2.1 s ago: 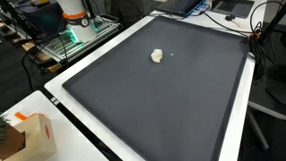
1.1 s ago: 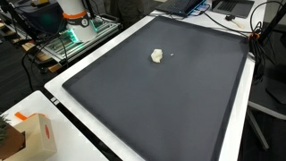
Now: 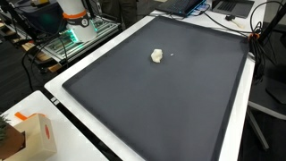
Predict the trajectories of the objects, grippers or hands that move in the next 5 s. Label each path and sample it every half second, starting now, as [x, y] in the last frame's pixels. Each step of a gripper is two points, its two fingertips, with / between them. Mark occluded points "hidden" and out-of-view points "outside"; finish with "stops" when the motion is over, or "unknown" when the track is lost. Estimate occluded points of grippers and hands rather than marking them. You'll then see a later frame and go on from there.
wooden hand roller: hidden hidden hidden hidden hidden hidden [148, 13] [144, 21] [139, 28] [141, 32] [142, 38]
gripper: outside outside outside outside outside outside outside [128, 8]/[140, 5] [122, 15]/[134, 12] [124, 20]/[135, 18] [126, 27]/[137, 25]

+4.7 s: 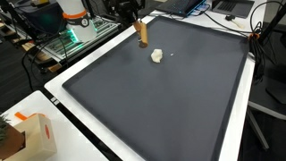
wooden hand roller: [141, 34] [142, 40] [144, 46] [145, 48] [145, 47] [144, 41] [144, 31] [143, 22] [143, 15] [142, 16] [139, 20]
gripper: [125, 22]/[136, 20] [126, 29]/[137, 28] [128, 35]/[139, 34] [129, 37]/[140, 36] [130, 36]/[141, 35] [129, 28]/[141, 27] [132, 16]/[144, 15] [133, 2]/[145, 3] outside outside outside/[145, 1]

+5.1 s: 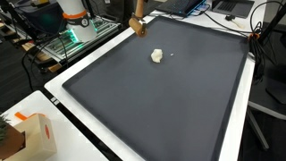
wooden hand roller: [139, 21] [139, 28] [140, 34] [144, 38] [147, 43] [150, 47] [150, 49] [152, 50] [153, 51] [155, 51] [157, 48]
gripper: outside/[145, 2] [135, 2]/[145, 10] [142, 12]/[150, 20] [148, 17]/[154, 25] [151, 23]/[158, 30] [154, 27]/[160, 34] [155, 30]/[161, 36] [157, 33]/[161, 38] [158, 35]/[162, 40] [160, 36]/[164, 40] [160, 30]/[164, 34]

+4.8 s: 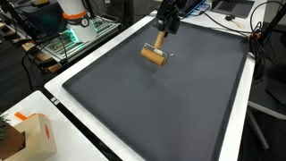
wooden hand roller: [155, 51] [158, 42] [160, 27] [163, 13] [163, 6] [162, 8] [161, 17] [160, 29] [159, 41] [160, 45] [160, 46]
gripper: [160, 33]/[164, 37] [161, 22]/[165, 25] [164, 4]/[167, 6] outside outside outside [165, 2]/[164, 1] [165, 24]/[163, 21] [164, 31]/[162, 28] [164, 35]/[162, 32] [165, 37]/[162, 33]

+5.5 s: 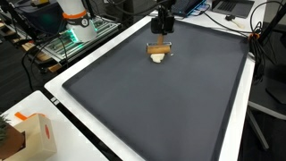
wooden hand roller: [159, 46] [160, 46] [160, 49] [161, 53] [161, 52] [161, 51] [160, 49] [158, 46] [157, 42] [158, 32] [158, 25]
gripper: [164, 38]/[162, 34] [164, 38]/[162, 34] [165, 39]/[163, 36] [165, 42]/[164, 39] [165, 43]/[164, 40] [165, 43]/[163, 38] [163, 40]/[161, 35] [163, 40]/[160, 35] [162, 36]/[159, 31] [163, 22]/[160, 17] [160, 13]/[159, 9]

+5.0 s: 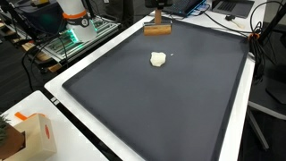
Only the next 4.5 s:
wooden hand roller: [158, 25] [157, 26] [157, 30] [159, 34] [162, 34] [161, 36] [162, 37] [162, 39] stops
gripper: [160, 13]/[159, 9] [159, 13]/[158, 9] [154, 23]/[155, 17] [154, 29]/[156, 20] [154, 33]/[156, 23] [153, 36]/[154, 26] [153, 40]/[154, 29] [151, 43]/[153, 33] [151, 45]/[153, 35] [152, 47]/[154, 36]

